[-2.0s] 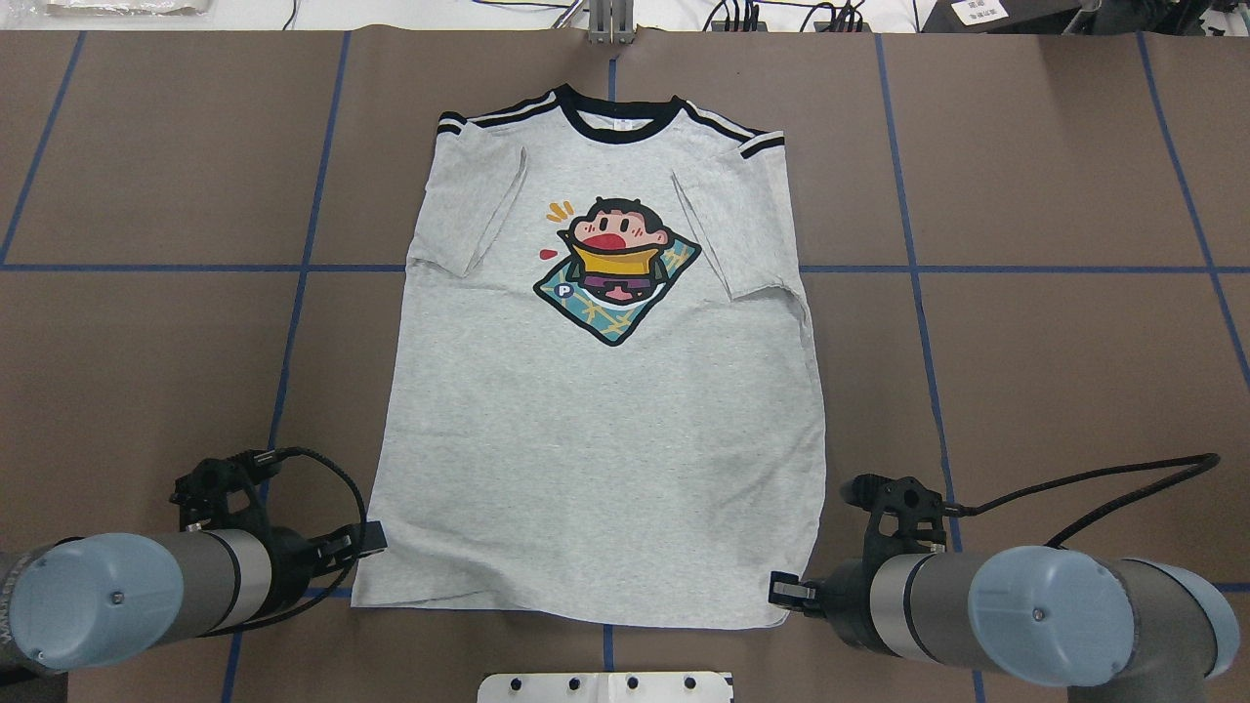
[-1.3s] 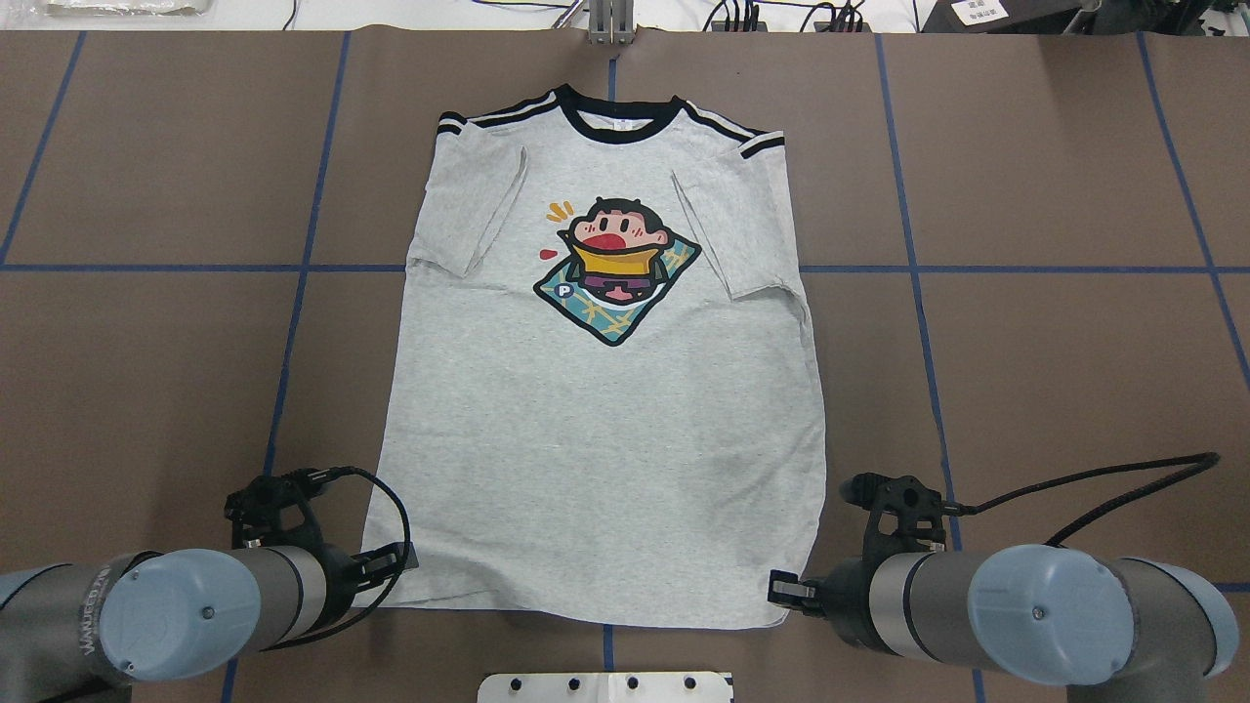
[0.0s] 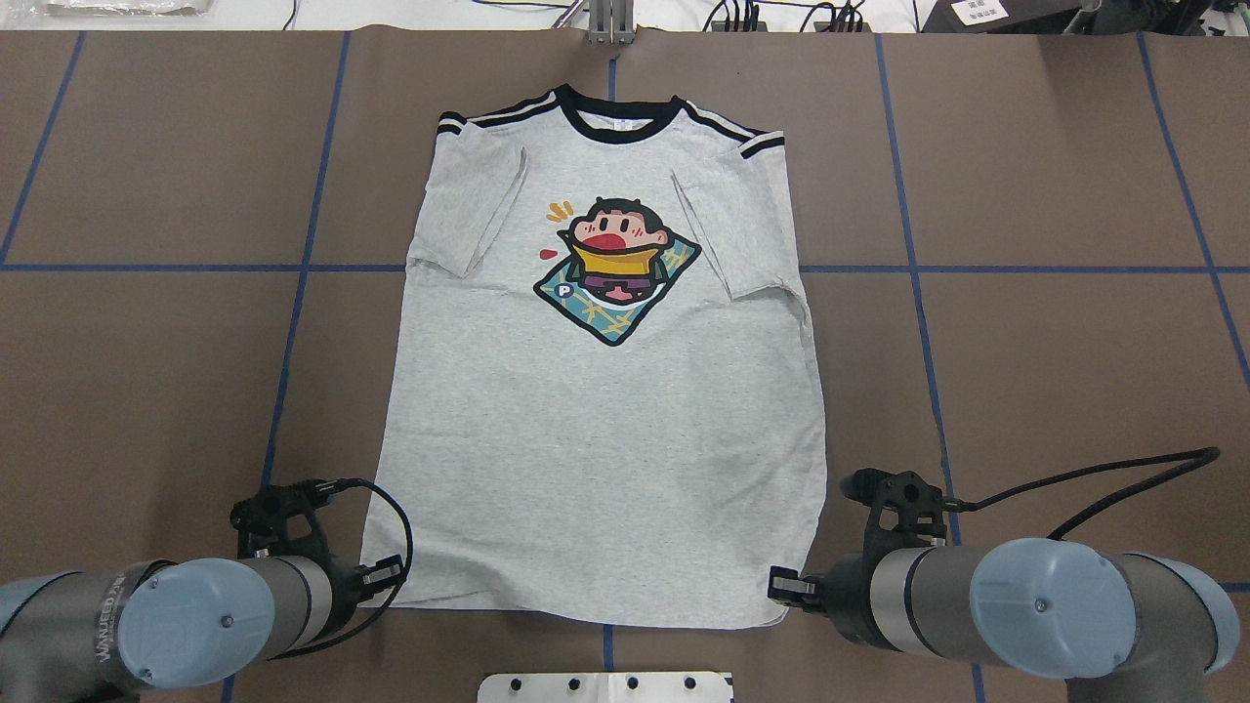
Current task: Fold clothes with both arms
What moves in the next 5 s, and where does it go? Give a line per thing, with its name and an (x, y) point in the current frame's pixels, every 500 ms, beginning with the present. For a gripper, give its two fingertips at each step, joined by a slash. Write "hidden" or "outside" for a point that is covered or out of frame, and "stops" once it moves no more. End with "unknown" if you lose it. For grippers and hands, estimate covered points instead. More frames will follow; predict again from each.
grey printed T-shirt: (603, 371) (603, 371) (603, 371) (602, 370) (600, 372) (598, 404) (604, 461) (608, 496) (603, 463) (596, 377) (597, 364)
robot's left gripper: (355, 587)/(388, 576) (360, 586)/(380, 579) (368, 585)/(370, 584) (366, 583)/(369, 582) (358, 592)/(360, 592) (358, 607)/(360, 606) outside outside (335, 629)/(337, 628) (329, 459)/(332, 458) (325, 364)/(327, 364)
robot's right gripper: (780, 593)/(783, 593) (780, 593)/(782, 593) (771, 593)/(774, 593) (795, 554)/(798, 555) (822, 537)/(825, 538) (846, 558)/(849, 559) (915, 649)/(917, 650) (945, 665)/(947, 666) (908, 520)/(911, 521) (883, 383)/(885, 384) (862, 291)/(864, 292)

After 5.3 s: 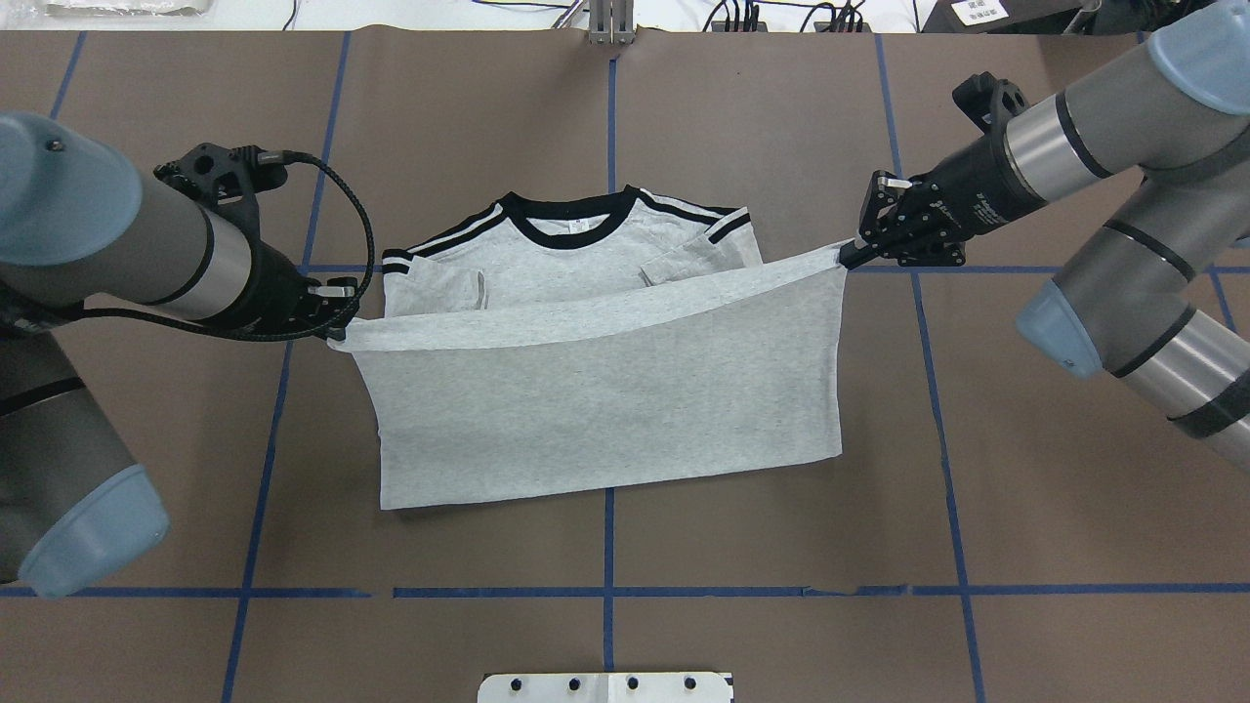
grey printed T-shirt: (598, 357) (590, 352) (580, 342) (580, 337) stops
robot's left gripper: (337, 331)/(339, 331) (341, 290)/(343, 289) (321, 266)/(323, 265) (333, 263)/(336, 262) (343, 247)/(345, 246) (343, 242)/(345, 241) (349, 238)/(352, 237) (330, 240)/(367, 228) (305, 231)/(376, 208) stops
robot's right gripper: (841, 260)/(843, 261) (806, 223)/(808, 225) (790, 210)/(792, 211) (784, 202)/(786, 203) (786, 205)/(788, 206) (779, 201)/(781, 202) (758, 198)/(760, 200) (746, 196)/(778, 217) (755, 232)/(812, 267) (761, 334)/(819, 360) (754, 371)/(814, 394)

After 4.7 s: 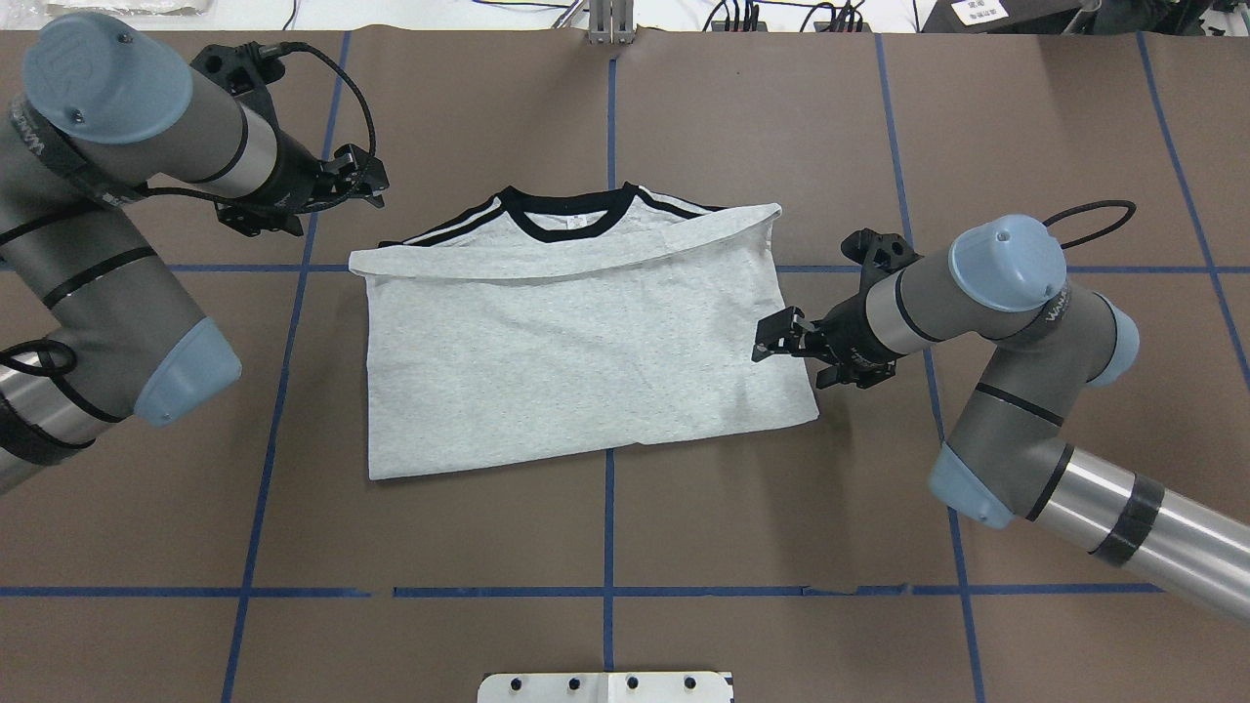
grey printed T-shirt: (580, 330) (580, 330) (580, 330) (580, 330) (608, 341) (641, 354) (673, 368) (743, 428) (795, 503) (812, 539) (812, 539)
robot's left gripper: (303, 226)/(377, 201) (302, 227)/(376, 202) (302, 227)/(376, 202) (302, 227)/(376, 203) (302, 227)/(375, 203) (305, 227)/(376, 204) (309, 226)/(381, 202) (312, 226)/(383, 202) (309, 222)/(381, 198) (310, 221)/(382, 197) (339, 254)/(414, 230)
robot's right gripper: (757, 354)/(816, 378) (751, 382)/(814, 405) (761, 389)/(825, 412) (768, 396)/(824, 416) (794, 399)/(798, 401) (811, 370)/(814, 371) (893, 402)/(895, 403) (969, 539)/(972, 540) outside outside (892, 684)/outside

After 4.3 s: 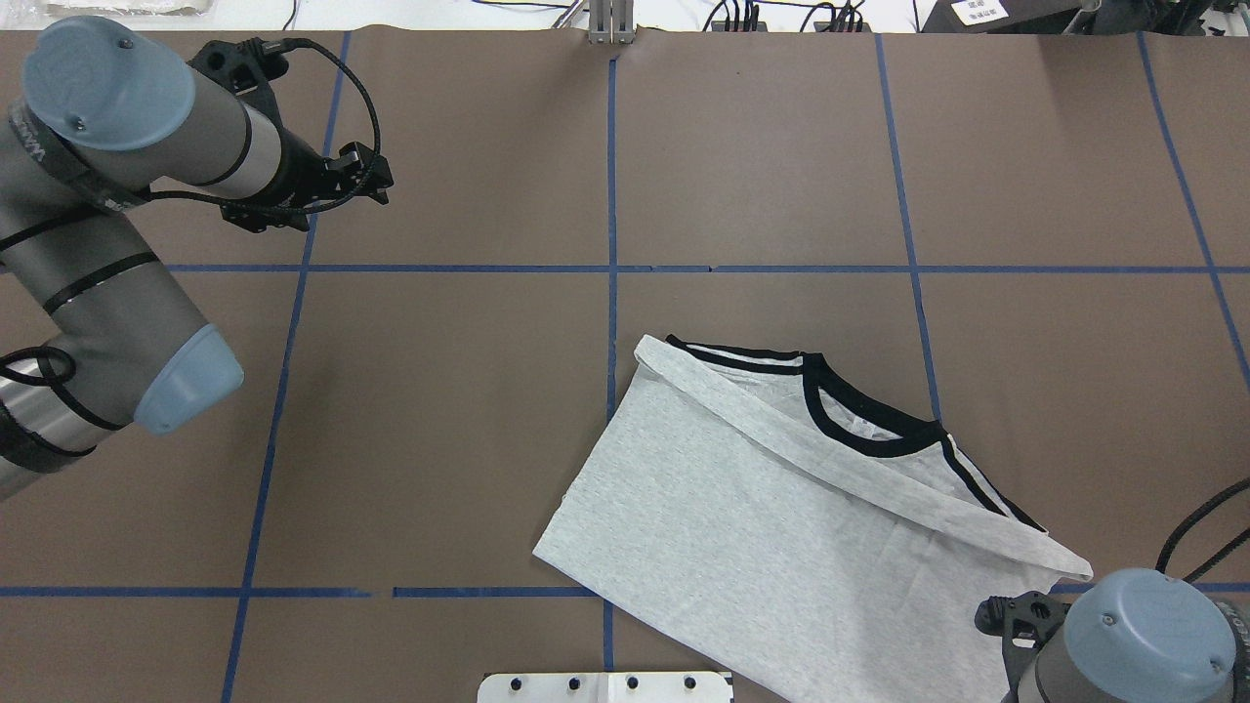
robot's left gripper: (309, 221)/(381, 197) (315, 227)/(389, 203) (398, 331)/(471, 303) (503, 504)/(574, 468) (523, 549)/(590, 512) (532, 560)/(595, 526) (535, 556)/(590, 526) (541, 553)/(583, 529) (551, 546)/(574, 533) (561, 538)/(563, 537) (543, 481)/(545, 479)
robot's right gripper: outside outside (862, 598)/(948, 625) (843, 471)/(924, 496) (834, 442)/(914, 468) stops

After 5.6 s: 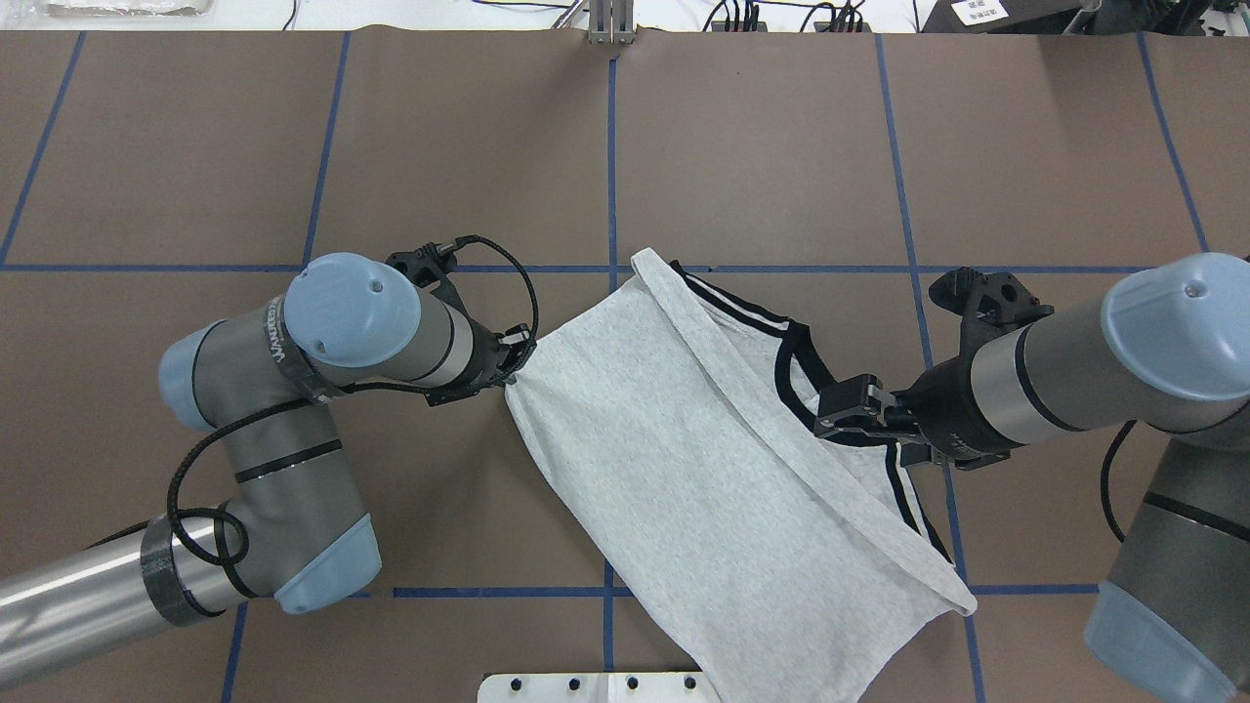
grey printed T-shirt: (738, 476) (688, 432) (648, 390) (634, 356) (619, 322) stops
robot's left gripper: (507, 376)/(509, 375) (489, 287)/(491, 286) (489, 206)/(491, 205) (523, 147)/(525, 146) (525, 128)/(528, 127) (486, 104)/(539, 86) (457, 108)/(521, 88) (389, 155)/(460, 137) (356, 184)/(430, 165) (353, 189)/(428, 171) (358, 196)/(432, 179)
robot's right gripper: (819, 429)/(898, 456) (791, 417)/(869, 444) (784, 415)/(861, 442) (783, 416)/(860, 442) (776, 413)/(853, 440) (776, 410)/(854, 437) (772, 404)/(849, 427) (725, 407)/(804, 419) (671, 417)/(749, 415) (667, 433)/(740, 423) (684, 442)/(755, 427)

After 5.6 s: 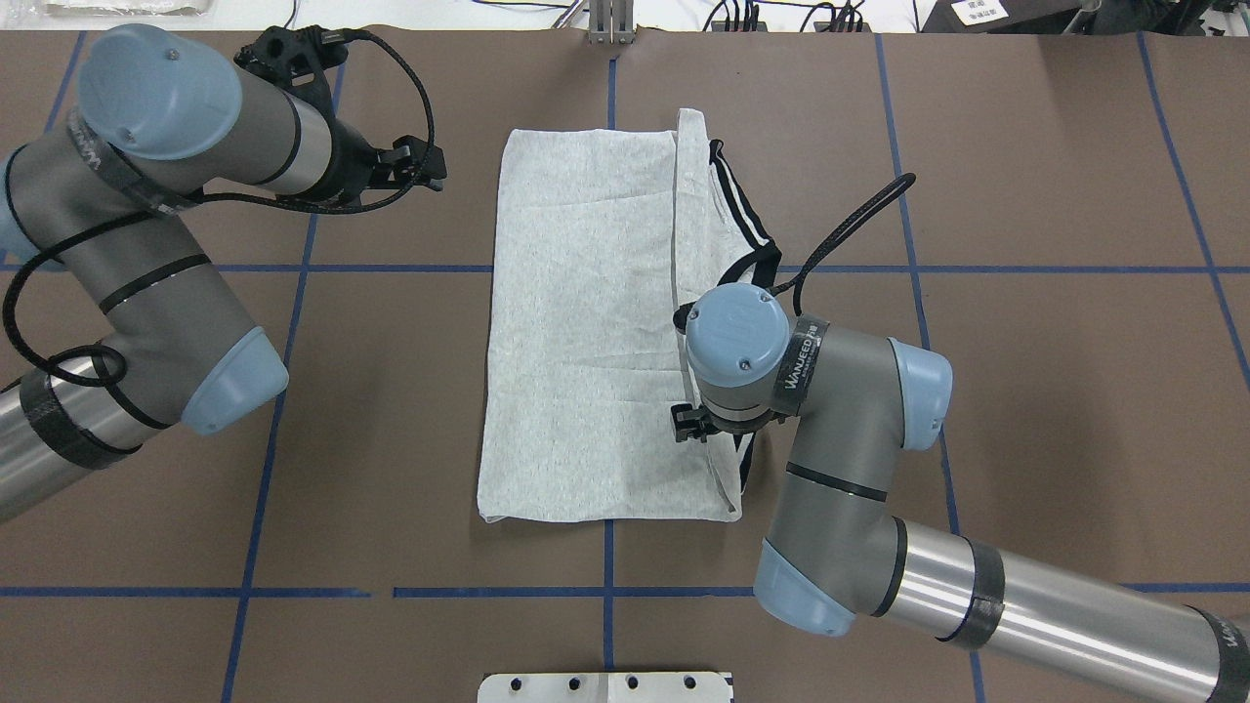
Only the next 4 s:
robot's left gripper: (363, 201)/(437, 184) (374, 216)/(448, 199) (379, 216)/(453, 199) stops
robot's right gripper: (707, 435)/(777, 417) (761, 432)/(833, 412) (757, 402)/(830, 381) (697, 361)/(767, 342) (683, 349)/(749, 330) (699, 341)/(765, 321) (730, 323)/(796, 301) (768, 300)/(834, 278) (737, 263)/(805, 243)

